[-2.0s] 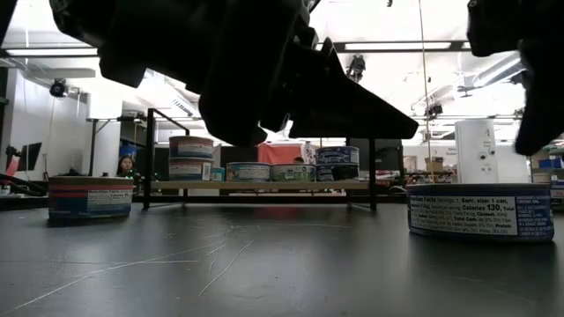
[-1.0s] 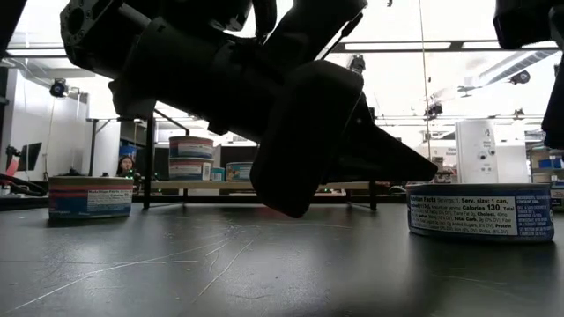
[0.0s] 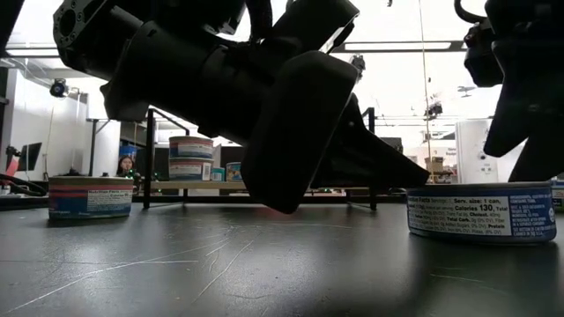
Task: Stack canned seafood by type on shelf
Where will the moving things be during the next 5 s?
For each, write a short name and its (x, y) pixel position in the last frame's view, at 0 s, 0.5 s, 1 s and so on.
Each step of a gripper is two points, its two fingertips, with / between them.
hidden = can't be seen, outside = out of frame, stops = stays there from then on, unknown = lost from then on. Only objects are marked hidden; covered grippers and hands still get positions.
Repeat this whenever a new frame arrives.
blue tuna can: (481, 212) (474, 199) (470, 181) (368, 175) (356, 176) (352, 177) (346, 178) (342, 179) (340, 179) (333, 124) (323, 92)
left gripper: (428, 177)/(423, 180) (424, 180)/(420, 183) (421, 190)/(417, 192) (405, 228)/(400, 231) (404, 228)/(399, 231) (389, 235)/(391, 230) (342, 237)/(345, 229) (285, 189)/(290, 183) (222, 109)/(226, 106) (187, 42)/(191, 38) outside
right gripper: (493, 154)/(516, 185) (494, 154)/(539, 180) (484, 142)/(538, 172) (470, 170)/(475, 204) (404, 140)/(409, 137) (371, 144)/(368, 138) (353, 147)/(349, 140) (347, 149)/(345, 144) (347, 182)/(341, 176) (338, 124)/(334, 124) (328, 88)/(326, 92)

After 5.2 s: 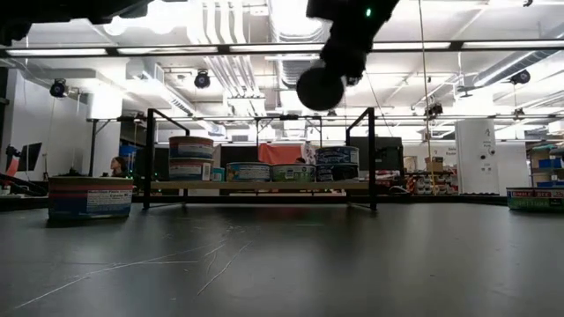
blue tuna can: (320, 89) (316, 102) (322, 112) (332, 119) (330, 124) (335, 125) (335, 129) (335, 132) stops
right gripper: (324, 85)/(323, 90) (316, 98)/(319, 99) (320, 107)/(324, 108) (332, 118)/(334, 116) (331, 122)/(333, 118) (336, 124)/(336, 120) (337, 133)/(336, 123) (336, 140)/(336, 124) (334, 144)/(335, 124) (333, 144)/(335, 125) (332, 137)/(335, 123)

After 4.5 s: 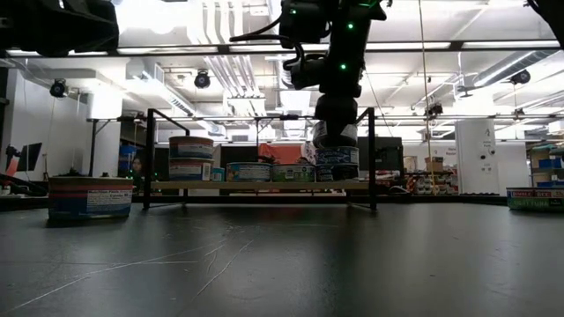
green tuna can: (539, 199) (539, 199) (539, 199) (539, 199) (539, 199) (539, 199) (539, 199) (539, 199) (527, 195) (506, 187) (473, 181)
right gripper: (333, 144)/(335, 125) (332, 137)/(335, 123) (332, 129)/(334, 120) (325, 96)/(333, 94) (328, 84)/(336, 83) (370, 100)/(377, 97) (432, 128)/(445, 124) (495, 156)/(512, 150) (509, 175)/(528, 167) (490, 187)/(509, 176) (463, 185)/(480, 173)

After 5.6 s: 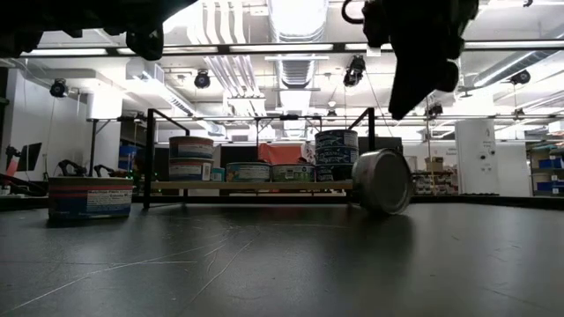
green tuna can: (382, 181) (346, 181) (305, 179) (266, 179) (258, 179) (274, 179) (276, 179) (271, 152) (255, 81) (250, 52) (256, 63)
left gripper: outside outside (213, 64)/(208, 59) (215, 119)/(211, 108) (216, 169)/(218, 164) (220, 170)/(222, 165) (220, 170)/(223, 165) (222, 127)/(222, 123) outside outside (228, 22)/(223, 11)
right gripper: (396, 118)/(401, 113) (405, 100)/(409, 97) (377, 106)/(379, 103) (317, 123)/(314, 118) (283, 135)/(279, 131) (285, 147)/(276, 143) (281, 162)/(280, 156) (277, 137)/(280, 140) (267, 67)/(277, 84) (264, 38)/(278, 62) (269, 48)/(282, 70)

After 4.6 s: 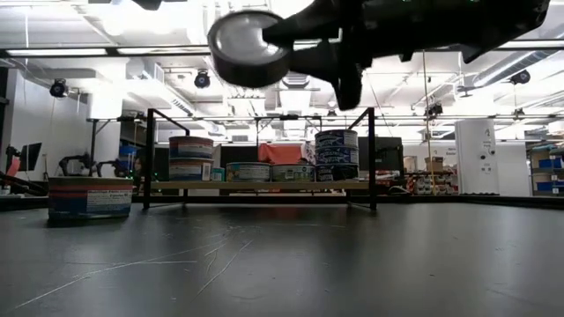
green tuna can: (250, 49) (258, 68) (262, 65) (264, 63) (264, 65) (256, 60) hidden hidden hidden hidden (260, 1)
left gripper: outside (228, 22)/(223, 11) (228, 12)/(225, 23) (244, 29)/(237, 47) (257, 49)/(249, 60) (250, 46)/(244, 52) outside outside outside outside (179, 14)/(187, 41)
right gripper: (264, 35)/(279, 60) (271, 52)/(283, 73) (274, 50)/(283, 69) (275, 49)/(283, 67) (275, 53)/(283, 67) (290, 42)/(296, 48) outside outside outside outside (272, 8)/(270, 0)

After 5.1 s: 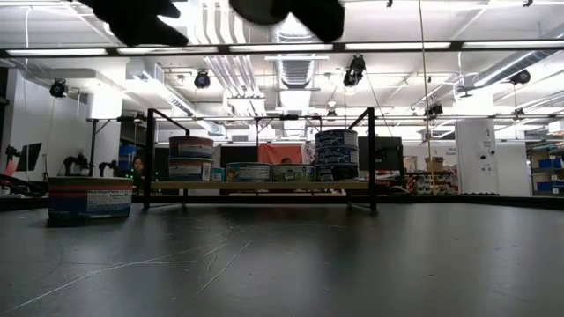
green tuna can: (260, 1) (272, 87) (285, 102) (285, 120) (286, 131) (287, 139) (288, 142) (288, 143) (288, 143) (290, 149) (293, 156)
left gripper: (179, 14)/(187, 41) (175, 66)/(173, 68) (178, 67)/(175, 68) stops
right gripper: (272, 8)/(270, 0) (282, 92)/(281, 80) (291, 107)/(290, 95) (295, 127)/(290, 113) (297, 139)/(291, 124) (296, 150)/(292, 131) (296, 154)/(292, 133) (296, 156)/(293, 134) (296, 158)/(293, 134) (294, 158)/(294, 138) (292, 157)/(295, 144)

